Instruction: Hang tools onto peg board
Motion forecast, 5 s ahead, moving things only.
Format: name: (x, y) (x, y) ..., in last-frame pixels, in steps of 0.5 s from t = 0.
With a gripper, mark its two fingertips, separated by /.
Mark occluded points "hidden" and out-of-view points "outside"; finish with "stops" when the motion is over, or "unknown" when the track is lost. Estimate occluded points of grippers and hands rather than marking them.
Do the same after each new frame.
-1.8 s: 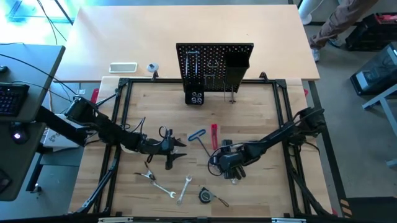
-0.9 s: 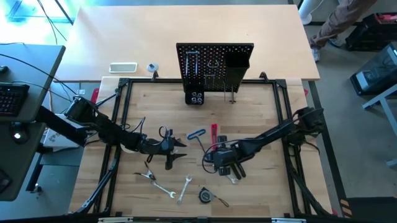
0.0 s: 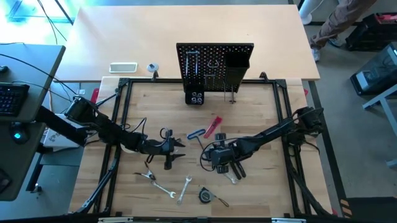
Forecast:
small metal socket: hidden hidden hidden hidden hidden hidden (192, 111) (189, 113) (187, 116) (186, 119) (187, 120)
robot's left gripper: (185, 147)/(185, 155) (185, 147)/(185, 155) (185, 147)/(185, 155) (185, 147)/(185, 155) (187, 145)/(187, 153) (187, 144)/(187, 152) (187, 144)/(187, 152) (186, 128)/(188, 135) (179, 116)/(181, 124) (188, 117)/(188, 125) (192, 120)/(192, 122)
robot's right gripper: (211, 153)/(211, 153) (214, 152)/(214, 152) (214, 158)/(213, 149) (212, 158)/(209, 149) (210, 151)/(209, 150) (207, 144)/(207, 143) (192, 123)/(192, 121) (187, 115)/(187, 113) (186, 122)/(186, 120) stops

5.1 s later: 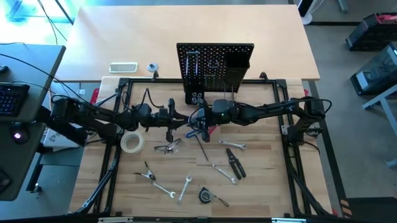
small metal socket: (187, 120) (187, 120) (187, 110) (187, 98) (192, 95) hidden hidden hidden hidden (190, 98) (190, 98)
robot's left gripper: (192, 121)/(192, 122) (191, 120)/(191, 122) (184, 108)/(185, 109) (184, 94)/(185, 95) (190, 90)/(191, 90) (186, 89)/(187, 89) (188, 90)/(189, 91) (188, 89)/(189, 90) (188, 90)/(192, 91) (190, 91)/(196, 96) (180, 136)/(180, 144)
robot's right gripper: (186, 124)/(186, 122) (187, 124)/(188, 119) (197, 120)/(199, 115) (204, 131)/(206, 125) (217, 138)/(219, 132) (220, 139)/(223, 133) (220, 139)/(223, 133) (220, 142)/(223, 136) (220, 141)/(223, 136) (224, 146)/(227, 140) (229, 158)/(231, 152)

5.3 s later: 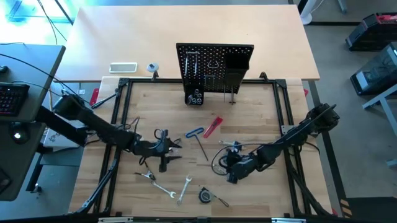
silver combination wrench: (225, 174) (223, 173) (222, 171) (220, 170) (220, 170) (220, 170) (221, 170) (221, 168) stops
robot's left gripper: (182, 149)/(182, 157) (203, 157)/(201, 165) (215, 160)/(213, 166) (209, 160)/(206, 166) (207, 162)/(205, 166) (207, 166)/(206, 167) (207, 164)/(206, 166) (206, 162)/(205, 164) (206, 163)/(205, 165) (206, 163)/(206, 165) (207, 159)/(205, 162)
robot's right gripper: (220, 165)/(221, 159) (224, 176)/(224, 172) (227, 176)/(227, 172) (222, 168)/(222, 166) (221, 167)/(221, 166) (220, 167)/(221, 166) (219, 167)/(219, 163) (222, 167)/(223, 161) (222, 166)/(222, 160) (225, 164)/(225, 163) (225, 163)/(225, 162)

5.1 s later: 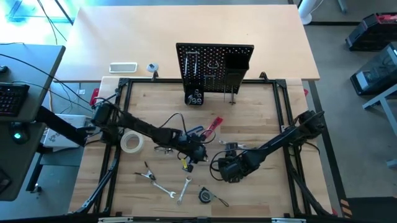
silver combination wrench: (220, 166) (213, 158) (206, 138) (201, 113) (204, 92) (204, 88) (205, 87) (206, 80) (207, 74) (206, 74) (200, 78)
robot's left gripper: (207, 157)/(205, 161) (200, 134)/(199, 139) (178, 120)/(178, 126) (171, 127)/(171, 133) (172, 131)/(172, 137) stops
robot's right gripper: (225, 162)/(225, 161) (217, 155)/(218, 154) (208, 141)/(209, 140) (202, 110)/(202, 108) (207, 88)/(208, 87) (206, 89)/(207, 88) (209, 88)/(210, 87) (212, 82)/(212, 81) (212, 75)/(214, 74) (210, 76)/(212, 74) (208, 85)/(214, 79)

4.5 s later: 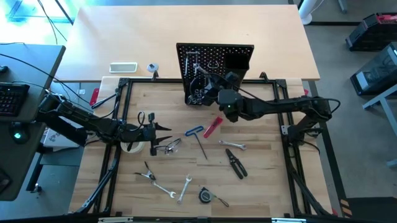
silver combination wrench: (206, 74) (199, 78) (201, 77) (203, 76) (189, 77) (195, 78) (199, 78) (202, 78) (194, 78) (201, 79) (200, 79)
silver combination wrench: (164, 190) (164, 190) (164, 190) (164, 190) (164, 190) (164, 190) (167, 184) (175, 172) (184, 163) (185, 165) (185, 167)
robot's left gripper: (172, 131)/(172, 136) (171, 131)/(172, 136) (171, 132)/(171, 137) (166, 153)/(165, 158) (161, 174)/(159, 179) (162, 185)/(159, 190) (163, 182)/(161, 187) (173, 165)/(172, 170) (181, 153)/(181, 158) (182, 149)/(182, 154) (185, 150)/(184, 154)
robot's right gripper: (210, 77)/(212, 74) (208, 86)/(214, 80) (214, 92)/(220, 86) (217, 102)/(223, 97) (213, 121)/(218, 114) (213, 134)/(218, 126) (214, 137)/(218, 129) (214, 138)/(218, 130) (215, 139)/(219, 130) (211, 146)/(214, 139) (207, 149)/(211, 142)

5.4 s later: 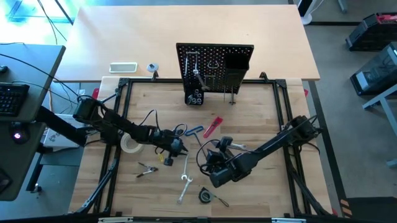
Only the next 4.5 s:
silver combination wrench: (185, 167) (185, 167) (185, 167) (185, 167) (186, 164) (187, 160) (189, 155) (190, 154) (194, 151) (198, 149)
robot's left gripper: (188, 152)/(187, 155) (188, 150)/(187, 153) (188, 151)/(187, 153) (188, 151)/(187, 153) (189, 151)/(189, 153) (192, 147)/(191, 149) (189, 144)/(189, 145) (188, 142)/(189, 143) (189, 136)/(190, 137) (192, 133)/(192, 134)
robot's right gripper: (207, 149)/(210, 142) (207, 149)/(210, 142) (207, 149)/(210, 142) (206, 149)/(210, 142) (206, 149)/(209, 142) (206, 150)/(209, 142) (203, 152)/(206, 145) (195, 154)/(199, 147) (193, 151)/(198, 144) (195, 156)/(200, 150)

